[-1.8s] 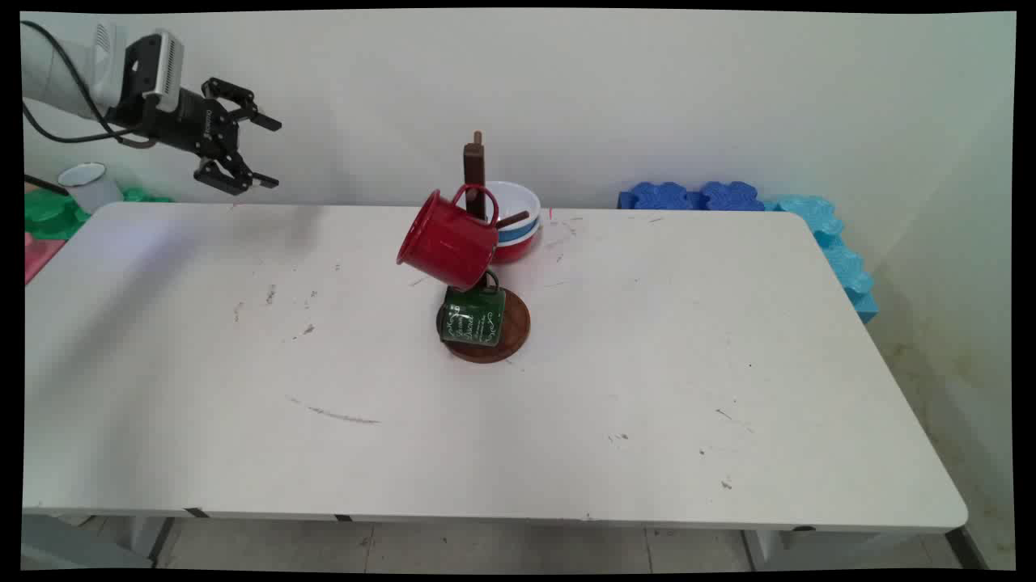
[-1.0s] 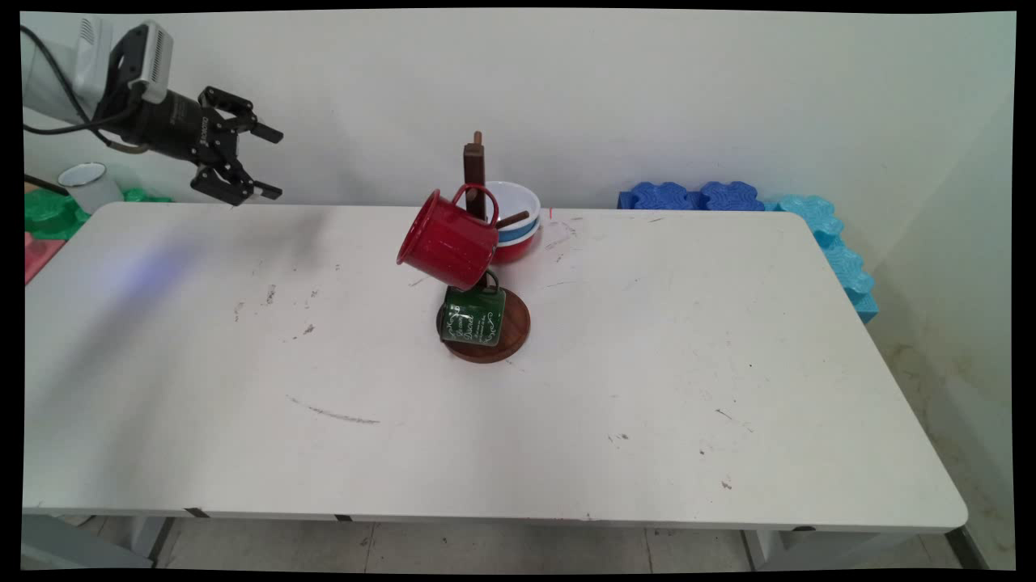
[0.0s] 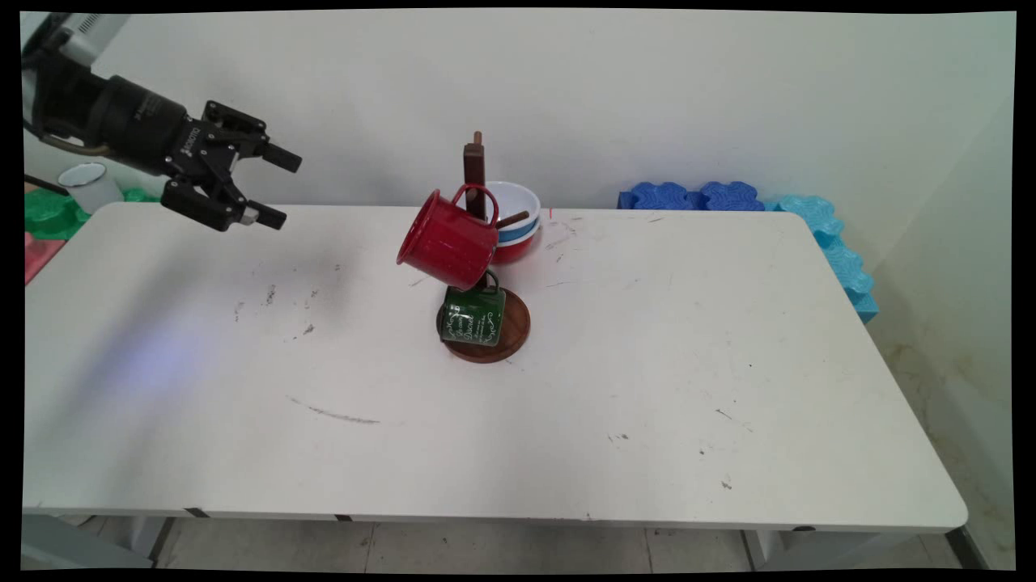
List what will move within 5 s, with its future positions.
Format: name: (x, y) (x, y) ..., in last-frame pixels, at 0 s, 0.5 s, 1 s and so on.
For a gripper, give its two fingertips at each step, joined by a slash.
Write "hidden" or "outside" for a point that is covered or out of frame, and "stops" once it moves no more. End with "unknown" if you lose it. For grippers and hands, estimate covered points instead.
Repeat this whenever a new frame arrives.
black robot gripper: (298, 165)/(283, 222) (319, 183)/(297, 238) (345, 207)/(322, 259) (379, 219)/(364, 264) (406, 231)/(393, 272) (425, 240)/(415, 278) (435, 243)/(428, 282) (443, 244)/(438, 279) (446, 244)/(443, 268) (449, 244)/(447, 256) (447, 244)/(445, 252)

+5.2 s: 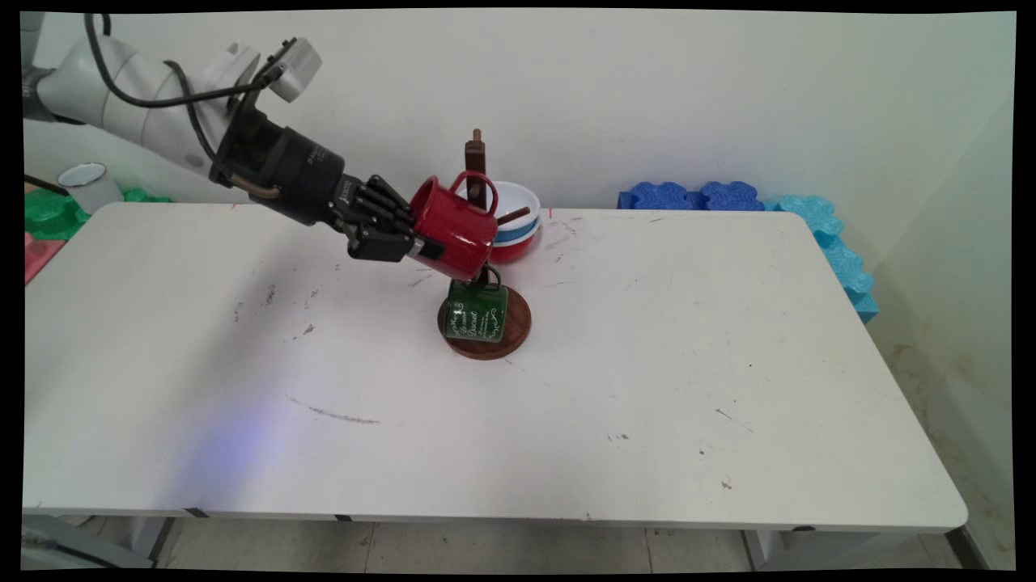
red mug: (452, 228) (448, 228) (441, 230) (422, 231) (390, 224) (358, 218) (332, 212) (342, 213) (354, 217) (367, 232) (374, 253)
black robot gripper: (445, 244)/(444, 252) (440, 246)/(437, 254) (430, 251)/(426, 259) (409, 252)/(406, 261) (379, 245)/(376, 254) (350, 239)/(345, 247) (325, 233)/(320, 241) (336, 233)/(332, 241) (346, 236)/(343, 245) (358, 251)/(354, 260) (365, 271)/(361, 279)

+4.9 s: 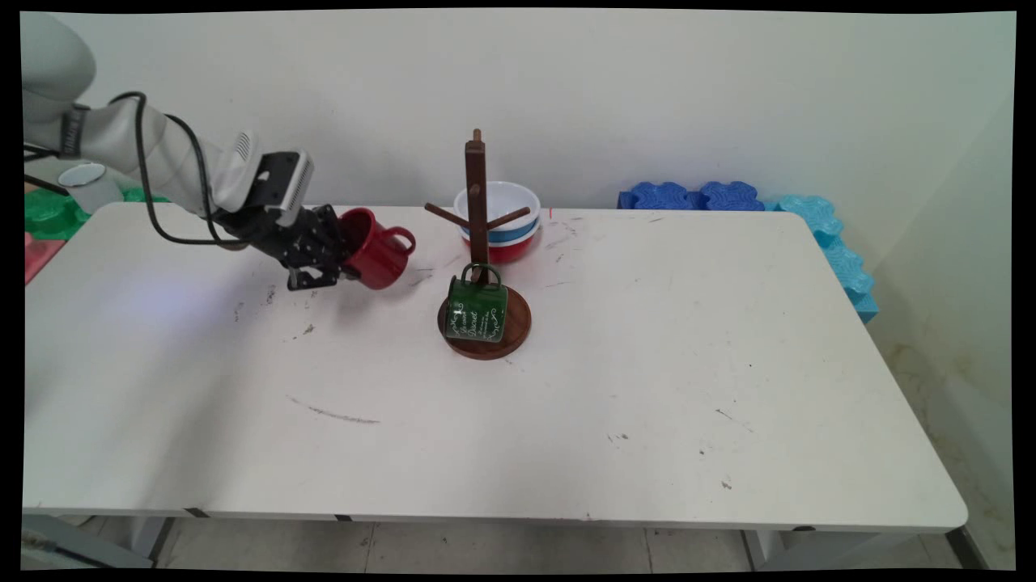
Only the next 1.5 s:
red mug: (372, 249) (378, 264) (380, 273) (381, 282)
black robot gripper: (364, 267)/(359, 275) (369, 282)/(365, 290) (373, 280)/(367, 300) (377, 278)/(368, 309)

